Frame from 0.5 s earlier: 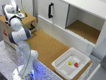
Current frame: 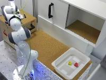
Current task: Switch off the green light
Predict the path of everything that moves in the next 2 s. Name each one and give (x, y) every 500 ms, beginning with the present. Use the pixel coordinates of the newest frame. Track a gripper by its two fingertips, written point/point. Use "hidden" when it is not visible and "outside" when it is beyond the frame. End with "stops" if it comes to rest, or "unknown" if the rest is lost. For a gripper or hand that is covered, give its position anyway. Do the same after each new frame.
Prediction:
gripper: (14, 21)/(14, 21) (15, 22)/(15, 22) (13, 19)/(13, 19) (14, 19)/(13, 19) (18, 18)/(12, 19)

